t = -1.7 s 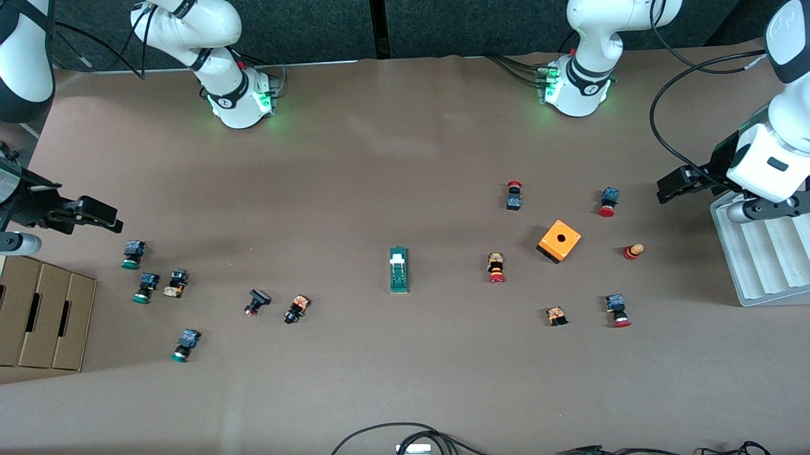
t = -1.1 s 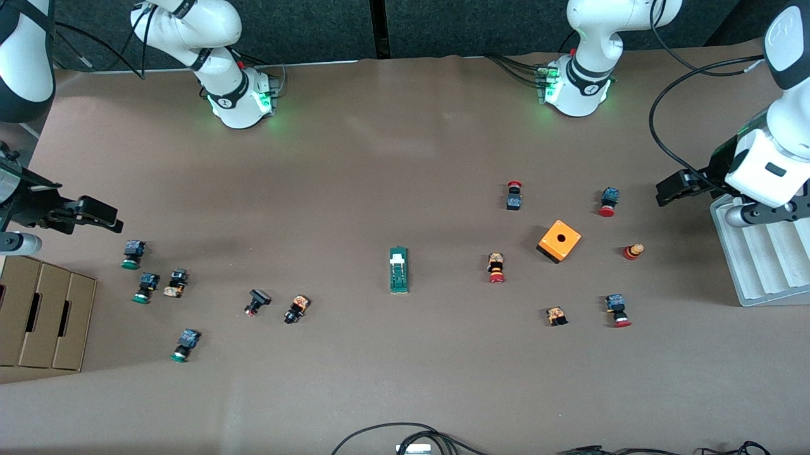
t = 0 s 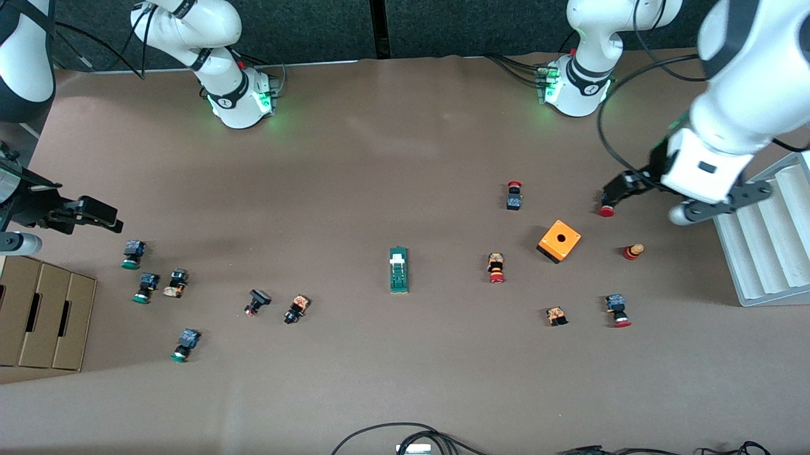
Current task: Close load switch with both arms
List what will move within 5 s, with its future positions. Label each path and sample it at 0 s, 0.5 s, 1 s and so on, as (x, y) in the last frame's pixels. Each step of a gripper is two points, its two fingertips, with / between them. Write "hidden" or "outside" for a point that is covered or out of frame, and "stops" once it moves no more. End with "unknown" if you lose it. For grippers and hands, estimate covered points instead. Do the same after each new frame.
robot's left gripper: (611, 202)/(656, 188) (547, 199)/(588, 181) (475, 201)/(518, 186) (421, 214)/(458, 197) (389, 221)/(423, 209) (381, 236)/(414, 226) (382, 246)/(414, 240) (383, 254)/(415, 250) (388, 259)/(415, 257) (387, 256)/(411, 254) (388, 255)/(410, 253)
robot's right gripper: (74, 230)/(119, 229) (76, 232)/(121, 231) (80, 235)/(125, 233) (82, 238)/(127, 235) (97, 253)/(140, 242) (120, 285)/(151, 264) (146, 291)/(178, 266) (181, 292)/(211, 263) (198, 290)/(226, 259) (199, 294)/(223, 260) (230, 289)/(250, 252)

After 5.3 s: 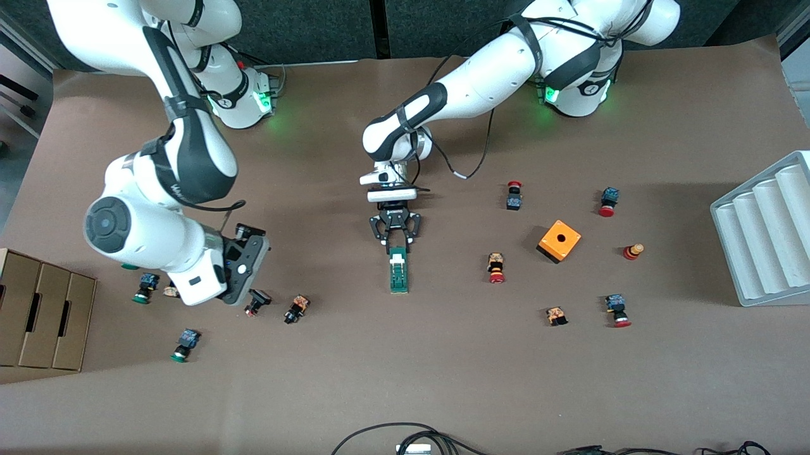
robot's right gripper: (249, 288)/(267, 250) (296, 286)/(309, 249) (330, 283)/(338, 246) (356, 280)/(360, 246) (374, 281)/(377, 248) (382, 280)/(385, 248) (391, 277)/(393, 246) stops

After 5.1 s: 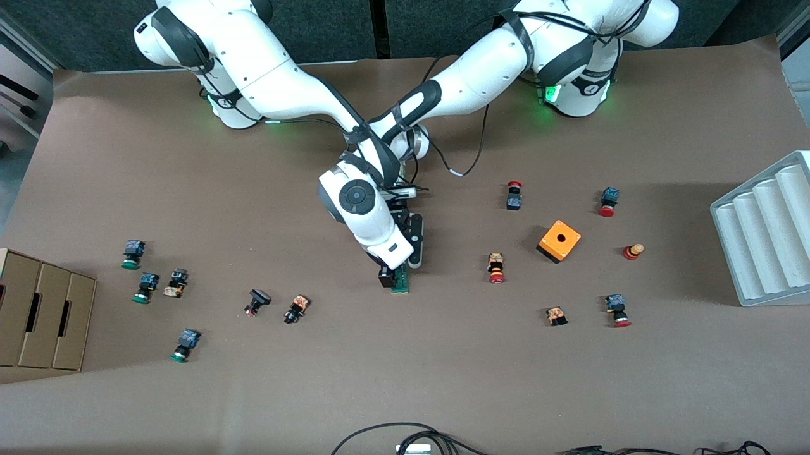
robot's right gripper: (393, 281)/(396, 251) (394, 281)/(396, 251) (395, 281)/(397, 251) (396, 282)/(398, 252) (397, 282)/(399, 255) (398, 280)/(399, 256) (398, 278)/(399, 256) (398, 278)/(399, 256) (398, 278)/(399, 256) (398, 279)/(399, 256) (390, 290)/(392, 267)

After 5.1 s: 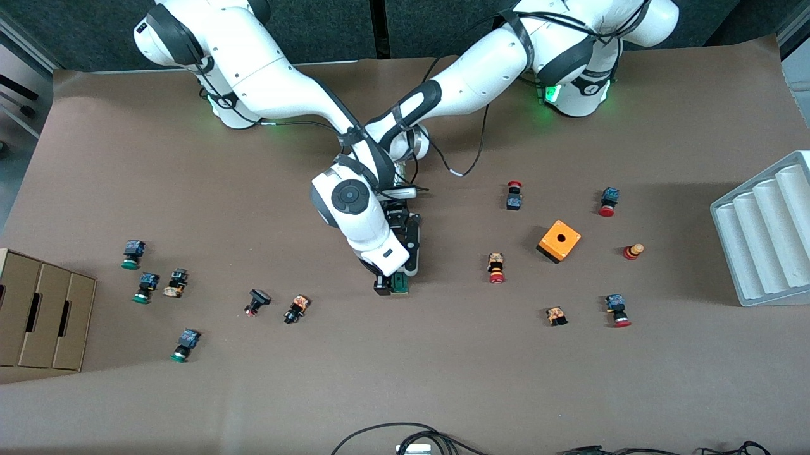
robot's right gripper: (390, 291)/(392, 267) (391, 290)/(393, 267) (395, 285)/(396, 267) (396, 284)/(397, 268) (399, 286)/(400, 270) (400, 288)/(401, 272) (399, 290)/(400, 274) (397, 296)/(398, 280) (398, 299)/(399, 283) stops

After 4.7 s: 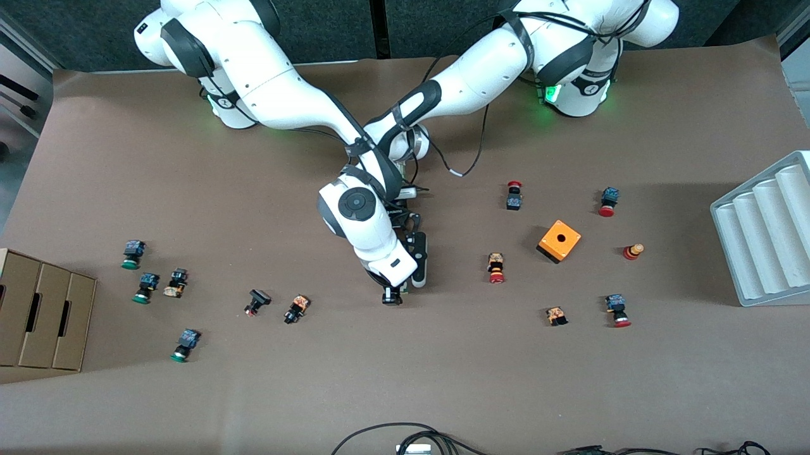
robot's left gripper: (391, 256)/(407, 254) (391, 256)/(407, 254) (391, 256)/(407, 254) (391, 256)/(407, 254) (391, 256)/(407, 254) (391, 256)/(407, 254) (386, 256)/(413, 253) (382, 250)/(413, 245) (385, 243)/(416, 235) (388, 231)/(417, 226) (404, 226)/(433, 227)
robot's right gripper: (399, 302)/(400, 286) (399, 303)/(400, 287) (399, 305)/(400, 289) (399, 306)/(400, 290) (400, 308)/(402, 289) (396, 310)/(401, 277) (370, 286)/(390, 251) (344, 266)/(378, 236) (289, 259)/(331, 233) (223, 276)/(269, 258) (187, 281)/(233, 267)

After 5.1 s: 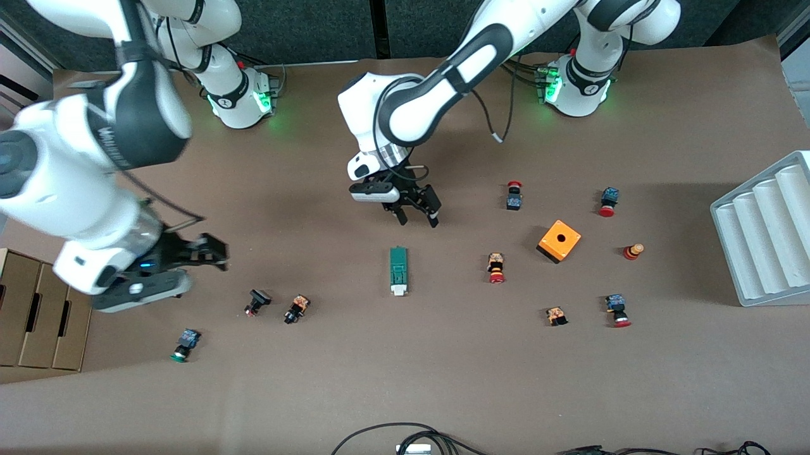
robot's left gripper: (406, 225)/(435, 227) (429, 220)/(463, 230) (479, 225)/(521, 238) (560, 234)/(609, 238) (622, 239)/(672, 237) (659, 209)/(709, 207) (650, 202)/(700, 201) (649, 202)/(699, 201) (652, 201)/(701, 199) (657, 199)/(707, 193) (659, 199)/(709, 193)
robot's right gripper: (177, 281)/(224, 267) (76, 262)/(123, 259) (70, 260)/(116, 259) (62, 256)/(106, 260) (53, 238)/(97, 240) (57, 236)/(103, 237) (76, 236)/(123, 236) stops

